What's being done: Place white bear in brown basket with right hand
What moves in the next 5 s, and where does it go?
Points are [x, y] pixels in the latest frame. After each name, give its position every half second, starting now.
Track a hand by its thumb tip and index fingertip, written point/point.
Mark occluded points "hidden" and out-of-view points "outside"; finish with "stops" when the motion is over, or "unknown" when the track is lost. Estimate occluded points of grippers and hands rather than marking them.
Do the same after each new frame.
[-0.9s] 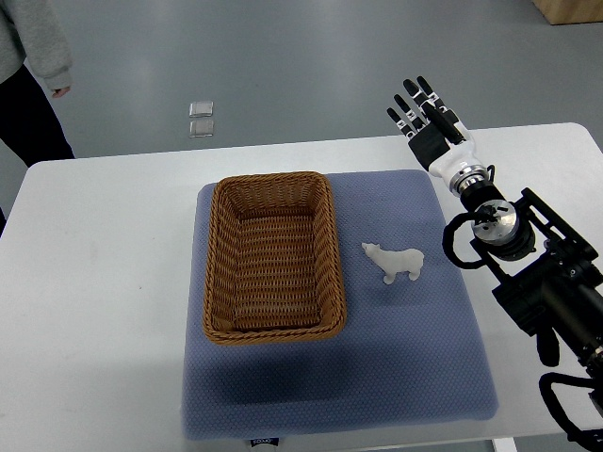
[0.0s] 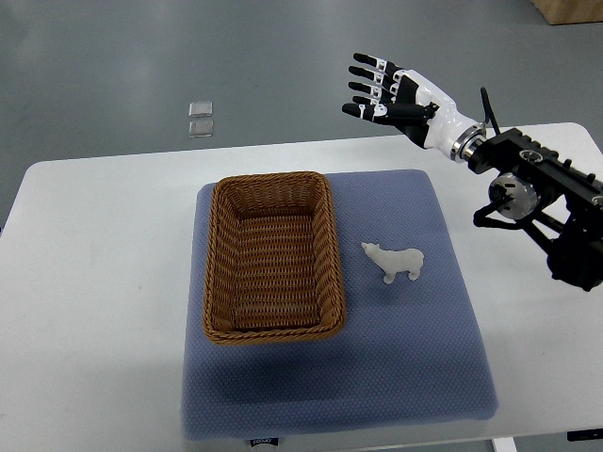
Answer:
white toy bear: [394, 262] [394, 262] [394, 262] [394, 262] [394, 262] [396, 265] [406, 230] [393, 136] [271, 162] [256, 209] [277, 233]
black and white robot hand: [345, 108]/[356, 56] [366, 159]/[360, 109] [387, 211]/[364, 161] [403, 255]/[368, 207] [399, 273]/[372, 230] [394, 282]/[379, 248] [399, 245]/[389, 213] [385, 154]/[373, 113] [263, 180]/[250, 140] [250, 225]/[238, 189] [267, 248]/[260, 215]

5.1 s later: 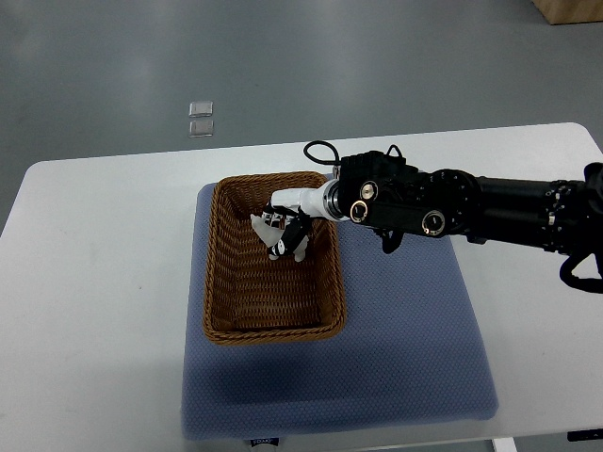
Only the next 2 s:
black and white robot hand: [270, 251]/[265, 219] [262, 249]/[242, 200] [273, 157]/[271, 105] [331, 111]/[334, 67] [416, 110]/[411, 80]

